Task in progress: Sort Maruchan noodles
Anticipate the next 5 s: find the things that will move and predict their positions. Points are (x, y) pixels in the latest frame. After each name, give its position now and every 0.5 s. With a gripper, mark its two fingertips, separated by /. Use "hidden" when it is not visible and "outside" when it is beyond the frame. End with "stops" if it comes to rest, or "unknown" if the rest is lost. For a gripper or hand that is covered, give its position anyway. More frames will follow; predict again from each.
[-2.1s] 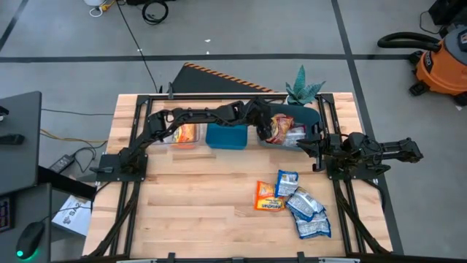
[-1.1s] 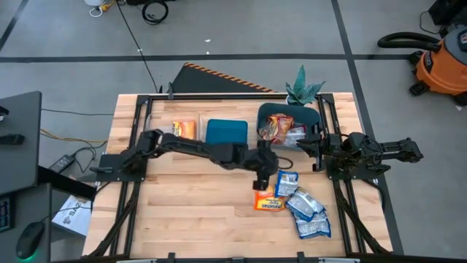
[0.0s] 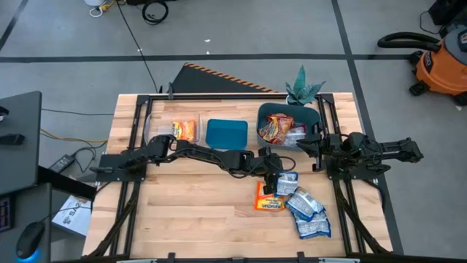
blue noodle packet: (287, 183) (274, 166) (256, 150) (232, 137) (225, 134) (219, 132) (215, 133) (215, 135) (219, 135) stops
robot's left gripper: (280, 168)/(282, 176) (278, 167)/(279, 167) (261, 149)/(261, 149) (236, 126)/(236, 126) (225, 119)/(225, 120) (220, 117)/(220, 117) (216, 120)/(216, 121) (225, 125)/(225, 125) (236, 127)/(236, 127) (234, 120)/(234, 120) (233, 121)/(233, 122)

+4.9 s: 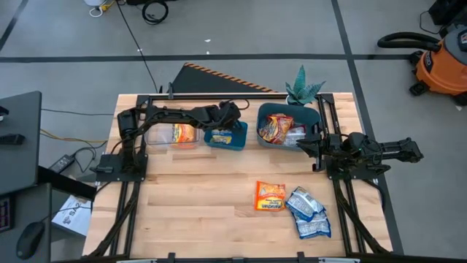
robot's left gripper: (233, 122)/(234, 122) (232, 118)/(236, 121) (248, 141)/(249, 148) (255, 180)/(255, 187) (259, 203)/(256, 209) (258, 205)/(255, 210) (259, 206)/(255, 211) (259, 205)/(255, 210) (259, 205)/(255, 209) (257, 207)/(256, 207) (262, 192)/(262, 192)

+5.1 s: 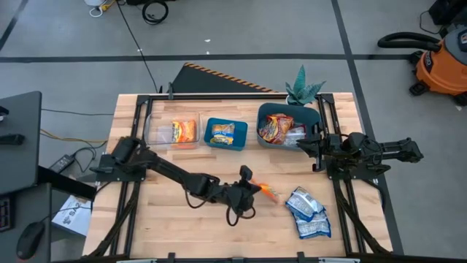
orange noodle packet: (264, 191) (242, 164) (193, 130) (178, 128) (172, 132) (170, 137) (172, 143) stops
clear plastic container: (174, 130) (174, 130) (174, 130) (174, 130) (174, 130) (175, 134) (177, 141) stops
orange noodle packet: (184, 131) (184, 131) (184, 131) (184, 131) (184, 132) (185, 135) (188, 141) stops
robot's left gripper: (262, 188)/(262, 188) (238, 159)/(238, 159) (188, 122)/(188, 122) (166, 110)/(166, 110) (157, 122)/(157, 122) (183, 142)/(185, 145) (220, 142)/(221, 146) (243, 170)/(244, 174) (269, 189)/(269, 194) (283, 193)/(281, 205) (287, 196)/(286, 207)

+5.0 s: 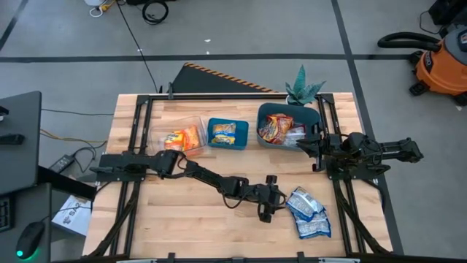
blue noodle packet: (304, 204) (304, 204) (305, 203) (305, 202) (296, 192) (286, 183) (266, 166) (247, 149) hidden hidden (238, 130)
robot's left gripper: (287, 196)/(286, 207) (287, 195)/(285, 206) (287, 199)/(286, 206) (287, 200)/(287, 201) (291, 192)/(291, 192) (287, 178)/(287, 178) (268, 159)/(268, 159) (248, 138)/(248, 138) (240, 119)/(240, 119) (235, 120)/(235, 120) (233, 132)/(233, 133)

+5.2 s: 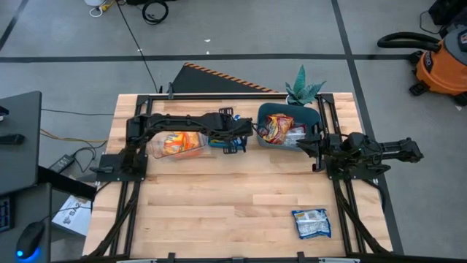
blue noodle packet: (312, 224) (312, 224) (312, 224) (312, 224) (312, 224) (312, 224) (309, 220) hidden hidden (225, 133) (225, 129)
robot's left gripper: (232, 129)/(232, 131) (255, 148)/(256, 156) (281, 191)/(280, 199) (297, 211)/(294, 217) (295, 212)/(292, 218) (296, 211)/(293, 217) (294, 214)/(294, 214) (283, 192)/(283, 192) (248, 152)/(248, 152) (226, 123)/(226, 123) (218, 119)/(218, 119)

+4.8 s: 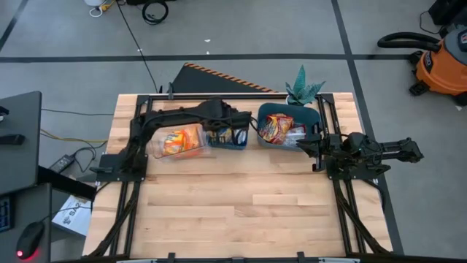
blue noodle packet: (238, 130) (238, 131) (239, 131) (243, 137) (244, 139) (246, 137) (245, 131) stops
robot's left gripper: (216, 119)/(216, 119) (228, 120)/(228, 120) (234, 120)/(234, 122) (239, 124)/(240, 128) (248, 142)/(248, 147) (240, 163)/(239, 168) (240, 148)/(239, 153) (246, 137)/(246, 142) (229, 151)/(229, 153) (200, 147)/(200, 149) (191, 151)/(191, 152)

